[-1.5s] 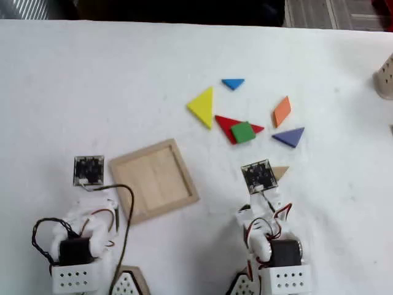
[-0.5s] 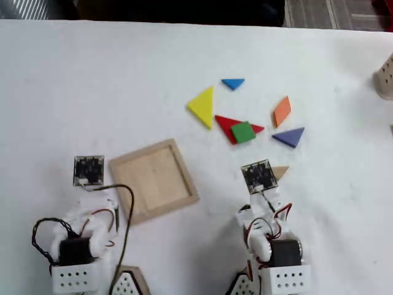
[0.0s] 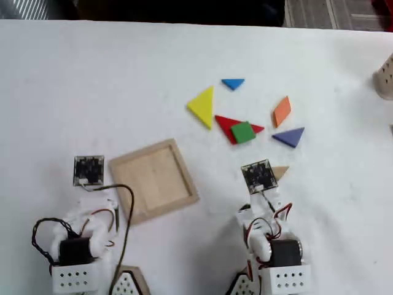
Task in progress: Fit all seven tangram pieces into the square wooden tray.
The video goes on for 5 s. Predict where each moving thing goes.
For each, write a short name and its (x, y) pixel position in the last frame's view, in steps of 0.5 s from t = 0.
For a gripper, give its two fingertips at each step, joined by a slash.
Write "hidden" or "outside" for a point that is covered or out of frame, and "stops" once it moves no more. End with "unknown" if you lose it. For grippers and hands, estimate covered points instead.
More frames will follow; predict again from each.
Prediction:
square wooden tray: (154, 181) (154, 181) (154, 181) (154, 181) (154, 181) (154, 181) (159, 183) (166, 187) (170, 186) (173, 185) (174, 185)
left gripper: (96, 194)/(104, 194) (95, 180)/(108, 180) (94, 165)/(111, 165) (95, 152)/(116, 151) (108, 163)/(131, 162) (106, 175)/(127, 173) (111, 180)/(129, 180) (124, 179)/(142, 182) (133, 173)/(153, 176) (142, 167)/(164, 171) (158, 131)/(182, 136)
right gripper: (253, 198)/(260, 196) (260, 197)/(267, 196) (266, 197)/(274, 196) (271, 197)/(279, 195) stops

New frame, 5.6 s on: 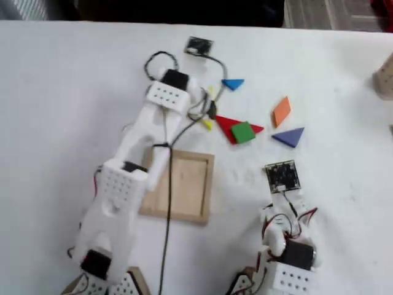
small blue triangle: (233, 84) (233, 84) (233, 84) (233, 84) (233, 84) (233, 84) (233, 84) (233, 84) (233, 84) (235, 92) (238, 106)
left gripper: (190, 112)/(213, 119) (195, 116)/(218, 123) (178, 105)/(201, 110) (169, 98)/(193, 101) (130, 96)/(152, 97) (109, 88)/(130, 89) (93, 132)/(114, 132) (96, 156)/(117, 156) stops
right gripper: (274, 197)/(282, 196) (274, 197)/(282, 196) (274, 197)/(282, 196) (274, 197)/(282, 196) (288, 194)/(295, 194) (300, 171)/(307, 170) (287, 128)/(295, 127) (274, 103)/(282, 102) (251, 93)/(259, 92) (246, 96)/(254, 95) (246, 106)/(254, 104)

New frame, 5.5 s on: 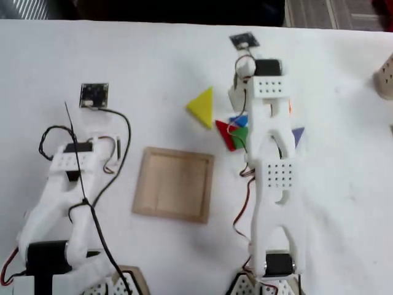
large yellow triangle: (203, 108) (205, 114) (208, 123) (212, 131) (219, 139) (222, 143) (221, 142) (220, 140) (218, 137) (216, 135) (216, 134)
large red triangle: (236, 135) (237, 135) (238, 136) (239, 136) (242, 136) (245, 136) (246, 136) stops
left gripper: (98, 158)/(119, 159) (96, 157)/(116, 158) (92, 157)/(113, 157) stops
right gripper: (246, 115)/(254, 112) (233, 111)/(241, 108) (217, 118)/(225, 114) (209, 124)/(217, 120) (217, 131)/(226, 128) (222, 138)/(232, 135) (217, 138)/(229, 134) (213, 138)/(226, 134) (208, 135)/(226, 130) (205, 132)/(226, 125) (201, 135)/(222, 127)

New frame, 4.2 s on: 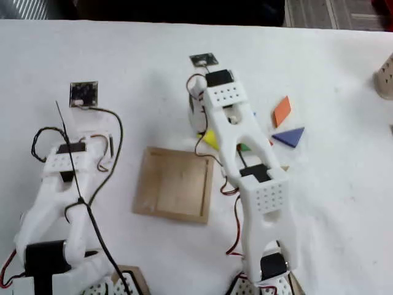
large yellow triangle: (216, 136) (216, 135) (216, 134) (217, 133) (219, 133) stops
right gripper: (207, 132)/(227, 126) (204, 132)/(225, 124) (199, 138)/(221, 128) (196, 142)/(219, 130) (201, 140)/(224, 129) (205, 134)/(228, 124) (204, 134)/(225, 124) (203, 136)/(224, 126) (202, 138)/(223, 127) (199, 135)/(220, 124) (195, 141)/(217, 128)

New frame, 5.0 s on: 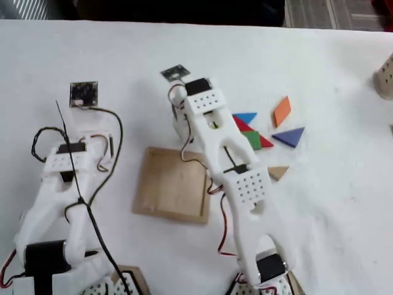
large yellow triangle: (219, 131) (220, 130) (221, 130) (227, 129) (221, 125) (219, 126) stops
right gripper: (195, 141)/(217, 128) (200, 139)/(223, 127) (205, 137)/(228, 126) (212, 134)/(236, 124) (207, 129)/(230, 119) (204, 132)/(226, 122) (202, 131)/(224, 121) stops

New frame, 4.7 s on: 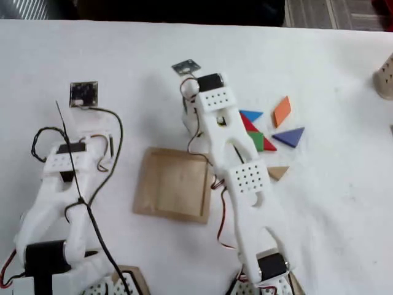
large yellow triangle: (217, 128) (216, 127) (216, 126) (216, 125) (217, 125) (221, 122) (215, 112) (213, 109) (214, 110) (222, 110) (230, 109)
right gripper: (203, 134)/(225, 124) (202, 133)/(221, 122) (200, 133)/(218, 121) (200, 132)/(217, 120) (205, 132)/(222, 122) (214, 127)/(228, 120) (222, 123)/(233, 117) (219, 113)/(230, 109) (206, 114)/(218, 114) (216, 113)/(228, 113) (225, 113)/(237, 113)

